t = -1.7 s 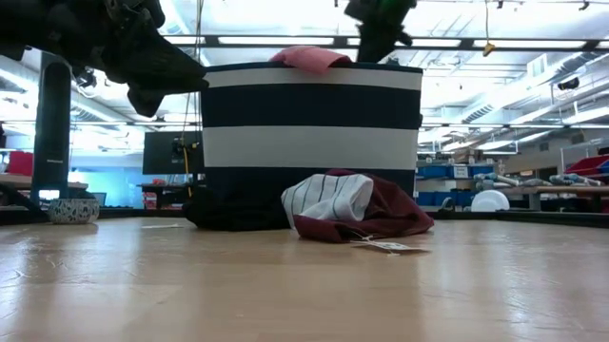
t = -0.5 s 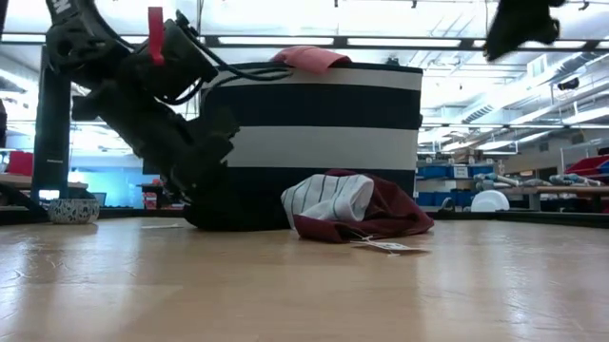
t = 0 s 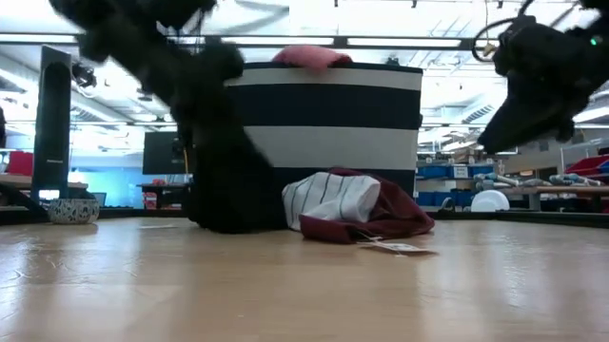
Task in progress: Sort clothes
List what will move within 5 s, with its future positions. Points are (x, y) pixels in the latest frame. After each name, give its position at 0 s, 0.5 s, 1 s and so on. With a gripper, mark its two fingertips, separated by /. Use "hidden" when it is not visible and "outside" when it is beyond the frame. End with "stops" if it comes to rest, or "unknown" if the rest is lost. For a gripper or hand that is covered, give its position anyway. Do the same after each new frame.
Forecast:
black garment: (233, 184) (267, 114) (292, 57) (284, 55) hidden hidden hidden hidden hidden hidden hidden
white pinstriped cloth: (330, 199) (332, 199) (333, 199) (333, 199) (333, 199) (333, 199) (333, 199) (333, 199) (333, 199) (332, 199) (321, 207)
robot's left gripper: (256, 155)/(256, 155) (298, 15)/(298, 15) outside (292, 54)/(292, 54) (310, 141)/(315, 140) (304, 125)/(314, 122) (282, 32)/(289, 24) (249, 61)/(253, 52) (219, 117)/(221, 107) (209, 137)/(210, 127) (211, 133)/(212, 122)
robot's right gripper: (481, 139)/(486, 148) (473, 152)/(475, 164) (470, 149)/(471, 161) (468, 160)/(471, 169) (470, 180)/(473, 188) (470, 184)/(473, 192) (469, 183)/(472, 191) (458, 152)/(458, 165) (414, 139)/(414, 151) (354, 174)/(357, 173) (338, 214)/(341, 210)

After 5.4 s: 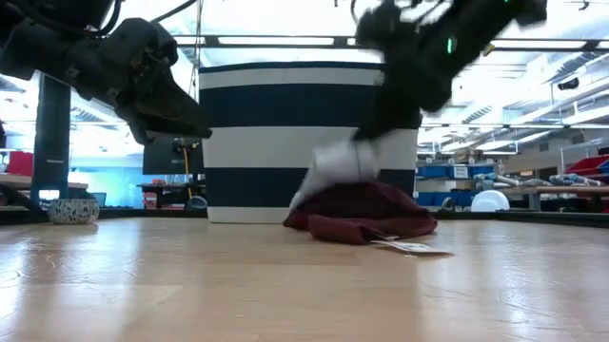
white pinstriped cloth: (337, 171) (312, 32) (301, 42) hidden hidden hidden hidden hidden hidden hidden hidden
maroon garment with tag: (361, 212) (361, 211) (361, 211) (361, 211) (361, 211) (361, 211) (361, 211) (361, 211) (356, 214) (347, 190) (340, 117)
robot's right gripper: (349, 143)/(349, 142) outside (313, 5)/(314, 5) (297, 117)/(303, 117) (300, 137)/(312, 137) (323, 59)/(333, 65) (380, 30)/(385, 43) (397, 93)/(401, 102) (364, 189)/(371, 187) (355, 228)/(356, 227) (356, 79)/(356, 79)

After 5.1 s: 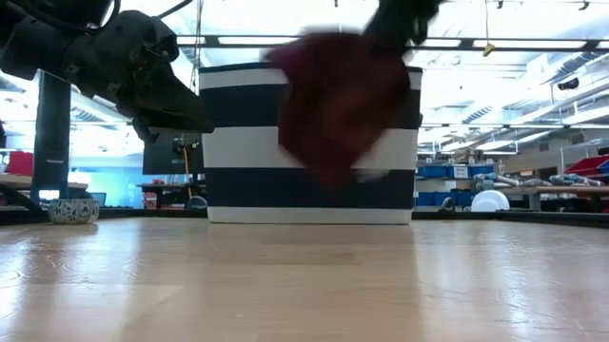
maroon garment with tag: (339, 103) (309, 10) hidden hidden hidden hidden hidden hidden hidden hidden hidden
robot's left gripper: (214, 128)/(214, 116) (214, 128)/(214, 116) (214, 129)/(214, 117) (214, 129)/(214, 118) (214, 129)/(214, 118) (214, 129)/(214, 118) (213, 129)/(214, 118) (215, 126)/(212, 122) (215, 126)/(212, 122) (210, 119)/(206, 114) (192, 89)/(186, 83)
robot's right gripper: (355, 46)/(355, 46) outside (305, 66)/(306, 66) (302, 160)/(304, 161) (304, 150)/(312, 152) (320, 73)/(328, 78) (361, 26)/(366, 35) (436, 13)/(437, 24) (477, 40)/(474, 51) (502, 79)/(495, 90) (501, 85)/(494, 97)

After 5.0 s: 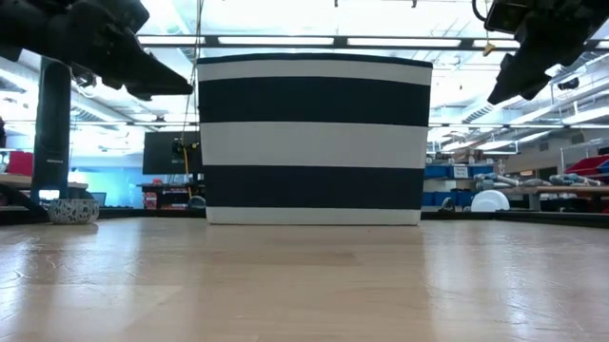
robot's left gripper: (193, 89)/(187, 84) (172, 85)/(162, 76) (159, 74)/(145, 62) (156, 77)/(141, 65) stops
robot's right gripper: (501, 85)/(494, 98) (501, 85)/(494, 97) (493, 85)/(488, 97) (489, 86)/(484, 97) (480, 83)/(476, 93) (495, 118)/(488, 129) (502, 136)/(492, 143) (503, 153)/(491, 157) (496, 141)/(485, 146) stops

